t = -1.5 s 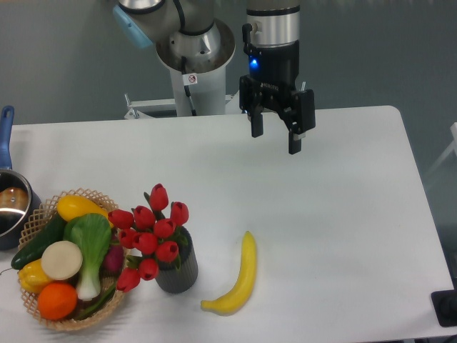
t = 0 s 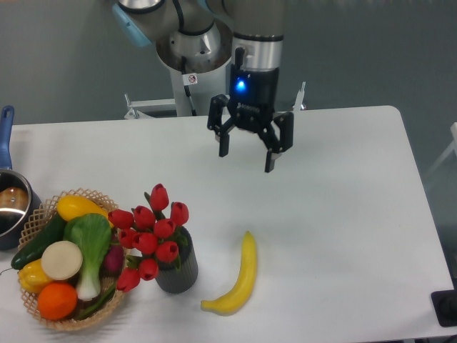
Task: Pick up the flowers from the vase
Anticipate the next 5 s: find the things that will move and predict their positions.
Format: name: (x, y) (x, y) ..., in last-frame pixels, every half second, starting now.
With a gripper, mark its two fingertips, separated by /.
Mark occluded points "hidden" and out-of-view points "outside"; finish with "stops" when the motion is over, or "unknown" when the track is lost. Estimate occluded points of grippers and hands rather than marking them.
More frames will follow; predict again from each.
red tulip bouquet: (150, 237) (150, 237) (150, 237) (150, 237) (150, 237) (150, 237) (150, 237) (149, 237) (146, 237) (145, 237) (146, 228)
gripper: (267, 170)/(225, 156) (219, 192)/(181, 171) (195, 208)/(158, 180) (203, 228)/(166, 199) (201, 237)/(165, 208) (189, 247)/(155, 217) (181, 250)/(148, 219) (173, 255)/(141, 222) (167, 260)/(140, 231) (161, 257)/(143, 237) (161, 254)/(143, 235)

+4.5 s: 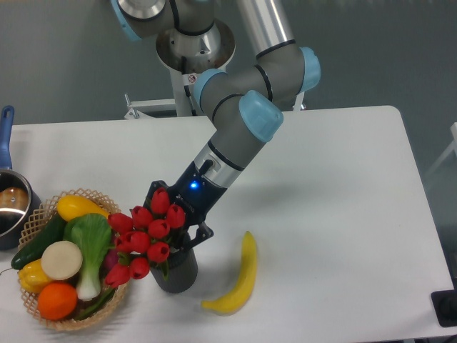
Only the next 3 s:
red tulip bouquet: (145, 237) (146, 228) (147, 216) (149, 199) (166, 179) (184, 157) (202, 149)
gripper: (161, 257)/(143, 237) (161, 254)/(143, 235) (158, 239)/(138, 219) (160, 229)/(138, 207) (177, 215)/(151, 192) (189, 196)/(161, 173) (213, 194)/(181, 171)

